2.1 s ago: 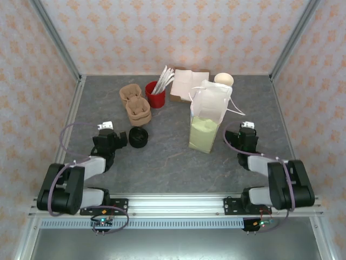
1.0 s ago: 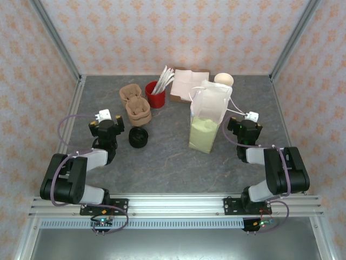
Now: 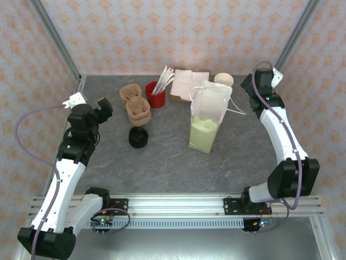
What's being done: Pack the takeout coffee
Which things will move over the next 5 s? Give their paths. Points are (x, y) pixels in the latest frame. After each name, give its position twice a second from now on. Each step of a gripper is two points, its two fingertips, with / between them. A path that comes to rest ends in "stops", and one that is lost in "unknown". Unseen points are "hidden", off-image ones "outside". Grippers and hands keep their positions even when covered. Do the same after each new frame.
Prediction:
green paper cup: (223, 82) (223, 82) (223, 82) (221, 80) (223, 74) (236, 82) (256, 122) (235, 143) (202, 161) (180, 158) (166, 154)
left gripper: (81, 108)/(103, 99) (102, 108)/(115, 100) (108, 109)/(118, 101) (107, 109)/(118, 101) (106, 106)/(117, 98) (108, 105)/(118, 98) (112, 108)/(121, 101) (122, 116)/(128, 109) (133, 127)/(136, 120) (136, 132)/(138, 126) (134, 137)/(136, 132)
right gripper: (246, 77)/(267, 81) (231, 77)/(238, 79) (226, 80)/(231, 83) (224, 80)/(227, 82) (226, 74)/(228, 76) (238, 85)/(240, 87) (256, 127)/(258, 130) (239, 147)/(240, 150) (210, 162)/(212, 166) (187, 160)/(189, 164) (173, 155)/(174, 158)

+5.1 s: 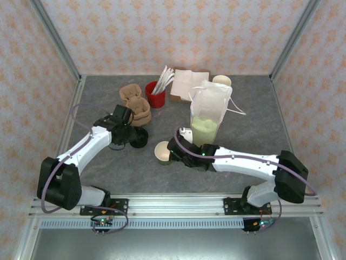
black plastic lid: (138, 136) (138, 136) (138, 136) (139, 136) (140, 134) (140, 131) (141, 126) (143, 126) (146, 126) (152, 129) (161, 136)
left gripper: (134, 138)/(136, 133) (133, 139)/(136, 134) (133, 138)/(136, 134) (134, 136)/(136, 134) (134, 135)/(136, 133) (135, 132)/(136, 130) (136, 127)/(136, 125) (138, 128)/(138, 124) (141, 127)/(141, 121) (146, 129)/(144, 117) (150, 142)/(145, 123)
right gripper: (170, 154)/(171, 157) (165, 152)/(167, 155) (165, 152)/(167, 155) (163, 149)/(168, 154) (163, 143)/(168, 148) (158, 135)/(161, 136) (148, 128)/(149, 121) (148, 128)/(148, 123) (151, 128)/(151, 124) (159, 130)/(159, 127) (167, 136)/(167, 132)

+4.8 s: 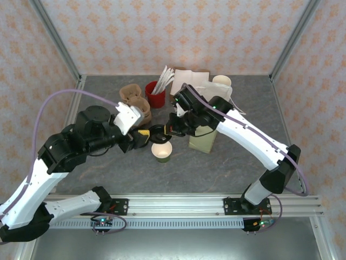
black plastic lid: (159, 134) (164, 139) (164, 139) (166, 139) (169, 140) (171, 139) (164, 134) (158, 141) (159, 146) (160, 147) (162, 147)
left gripper: (149, 134)/(143, 118) (152, 155)/(149, 131) (157, 151)/(155, 133) (159, 147)/(158, 136) (163, 143)/(162, 140) (163, 142)/(162, 139) (157, 137)/(156, 134) (152, 143)/(152, 140) (153, 146)/(151, 142) (154, 148)/(152, 143) (154, 149)/(153, 143)
right gripper: (165, 133)/(165, 129) (170, 139)/(169, 135) (170, 139)/(169, 135) (172, 140)/(171, 134) (177, 139)/(174, 131) (184, 135)/(178, 126) (183, 133)/(183, 124) (172, 143)/(174, 135) (168, 142)/(170, 134) (166, 143)/(169, 135) (163, 143)/(166, 136)

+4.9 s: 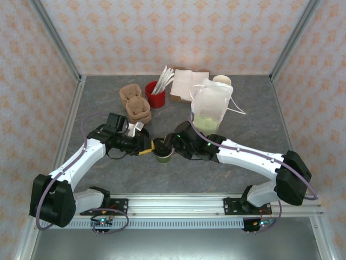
left gripper: (154, 149)/(153, 143) (155, 150)/(154, 144) (155, 151)/(154, 144) (156, 150)/(155, 144) (156, 150)/(155, 144) (157, 149)/(156, 143) (159, 149)/(157, 143) (159, 149)/(158, 143) (159, 149)/(158, 143) (159, 146)/(158, 140) (158, 140)/(157, 133)

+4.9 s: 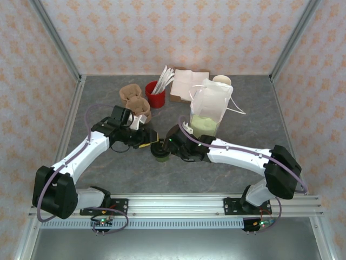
brown pulp cup carrier: (135, 103) (135, 103) (135, 103) (135, 103) (135, 103) (135, 103) (137, 103) (137, 101) (136, 95) (142, 89) (161, 91)
left gripper: (158, 141)/(157, 135) (155, 133)/(153, 127) (143, 120)/(141, 114) (133, 106)/(131, 100) (132, 103)/(132, 97) (132, 103)/(134, 98) (134, 103)/(135, 100) (134, 102)/(135, 100) (132, 97)/(131, 94) (135, 93)/(134, 90) (149, 100)/(149, 97)
right gripper: (162, 147)/(165, 140) (161, 145)/(163, 137) (161, 133)/(163, 126) (174, 120)/(177, 112) (189, 118)/(192, 110) (195, 121)/(199, 112) (196, 122)/(200, 113) (197, 123)/(201, 114) (199, 123)/(203, 114) (196, 119)/(199, 111) (185, 112)/(186, 107)

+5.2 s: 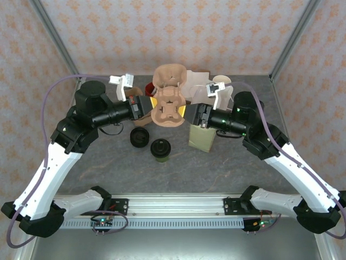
brown pulp cup carrier: (169, 95) (173, 95) (175, 97) (181, 110) (182, 120) (180, 124) (180, 124) (180, 125) (180, 123) stops
left gripper: (157, 103)/(156, 100) (161, 103)/(160, 100) (163, 108)/(164, 101) (172, 115)/(167, 102) (178, 123)/(173, 108) (182, 127)/(176, 115) (182, 127)/(177, 116) (182, 126)/(178, 118) (182, 123)/(179, 118) (182, 120)/(180, 116) (182, 119)/(180, 115)
right gripper: (179, 113)/(179, 109) (180, 113)/(180, 110) (185, 114)/(185, 112) (191, 125)/(191, 122) (192, 132)/(192, 129) (190, 134)/(190, 131) (191, 135)/(191, 131) (192, 136)/(192, 131) (205, 131)/(207, 122) (223, 116)/(226, 106) (219, 113)/(223, 104)

